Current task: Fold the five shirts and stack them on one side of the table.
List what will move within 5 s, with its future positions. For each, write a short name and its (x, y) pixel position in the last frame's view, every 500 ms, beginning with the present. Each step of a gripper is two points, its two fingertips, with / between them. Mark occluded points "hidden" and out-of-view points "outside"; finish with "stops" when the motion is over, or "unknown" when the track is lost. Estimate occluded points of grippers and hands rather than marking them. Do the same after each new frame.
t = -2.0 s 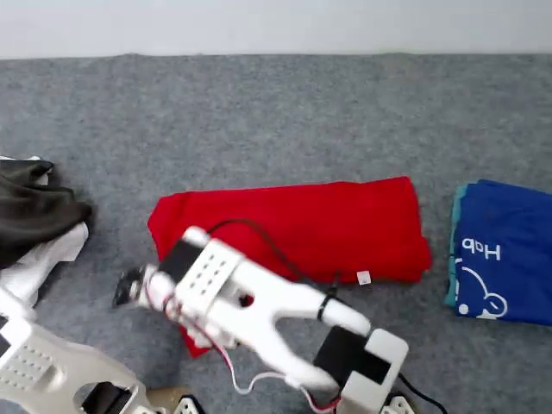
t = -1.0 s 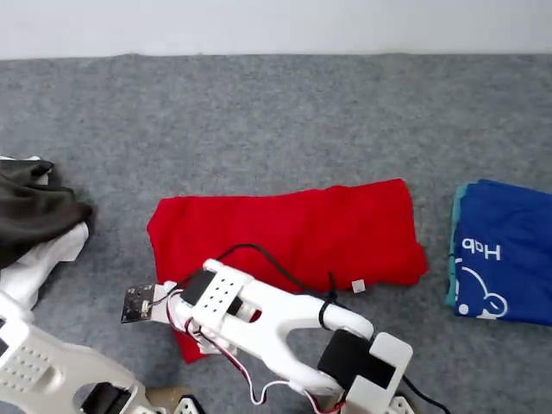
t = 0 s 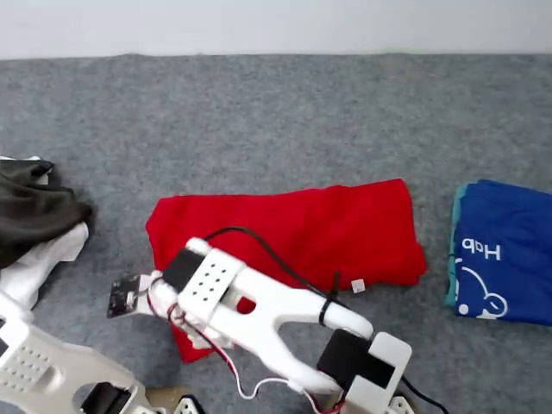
right gripper: (229, 342)/(248, 316) (231, 348)/(245, 328) (231, 341)/(237, 333) (228, 323)/(234, 316) (226, 291)/(232, 284) (233, 261)/(240, 254) (236, 245)/(247, 237) (223, 243)/(239, 231) (224, 256)/(242, 244) (254, 272)/(267, 261) (255, 261)/(266, 252)

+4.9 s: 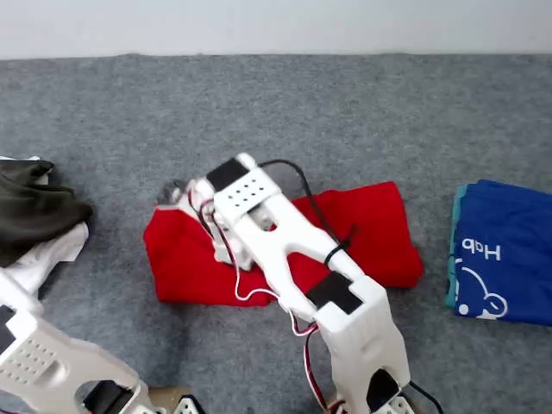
right gripper: (250, 265)/(261, 255) (272, 247)/(285, 240) (294, 230)/(309, 224) (323, 221)/(341, 218) (379, 245)/(409, 246) (405, 273)/(436, 273) (406, 274)/(432, 271) (404, 255)/(425, 252) (402, 237)/(419, 233) (409, 228)/(423, 226) (407, 217)/(417, 216)

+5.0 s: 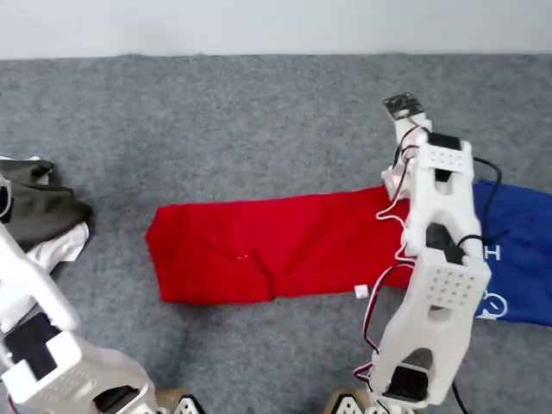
red shirt: (286, 245) (286, 244) (286, 244) (286, 244) (286, 244) (286, 244) (282, 244) (259, 246) (229, 248) (222, 249) (221, 249)
right gripper: (407, 217)/(417, 216) (408, 208)/(421, 208) (424, 201)/(441, 202) (417, 203)/(448, 209) (392, 221)/(435, 222) (383, 236)/(425, 229) (372, 233)/(400, 227) (312, 232)/(323, 228) (231, 249)/(239, 242) (209, 248)/(222, 238) (203, 247)/(223, 231)

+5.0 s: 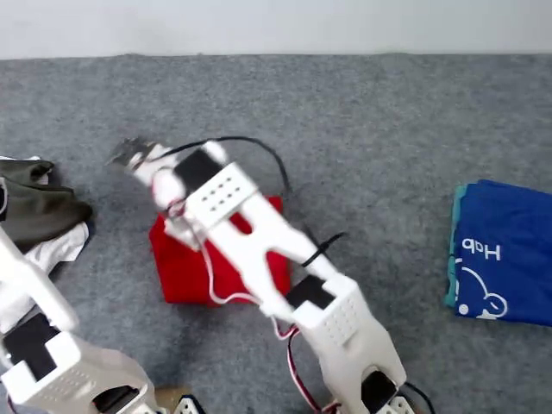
right gripper: (203, 247)/(223, 231) (241, 231)/(264, 217) (210, 262)/(233, 244) (196, 265)/(220, 245) (208, 270)/(232, 251) (220, 275)/(244, 256) (261, 284)/(292, 261) (267, 282)/(299, 256) (260, 271)/(298, 250) (258, 280)/(298, 267) (258, 281)/(274, 267)

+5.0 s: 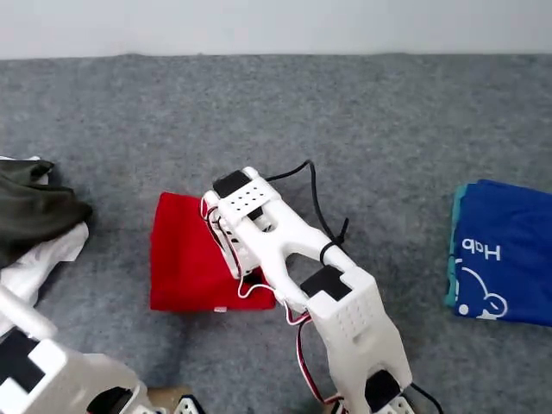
red shirt: (217, 253) (263, 258) (298, 226) (298, 226) (298, 226) (298, 226) (298, 225) (313, 221) (390, 206) (451, 205) (489, 224)
right gripper: (258, 281)/(274, 267) (323, 261)/(333, 252) (364, 212)/(367, 202) (359, 203)/(378, 184) (329, 202)/(381, 195) (321, 218)/(375, 226) (319, 224)/(360, 233) (335, 220)/(356, 221) (406, 205)/(421, 206) (466, 204)/(478, 206) (510, 223)/(522, 226)

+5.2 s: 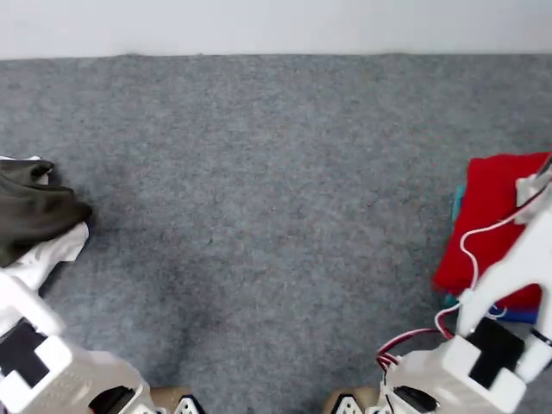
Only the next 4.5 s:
red shirt: (504, 231) (511, 242) stops
dark olive shirt: (31, 210) (31, 210) (31, 210) (31, 210) (31, 210) (31, 210) (31, 210) (30, 200) (86, 182) (229, 174)
left gripper: outside outside outside outside outside outside (21, 239)/(4, 249) (13, 213)/(5, 218) (58, 174)/(51, 177) (182, 133)/(174, 132)
right gripper: (528, 231)/(540, 235) (543, 250)/(550, 257) (540, 248)/(550, 257) outside outside outside (488, 260)/(504, 266) (479, 263)/(493, 268) stops

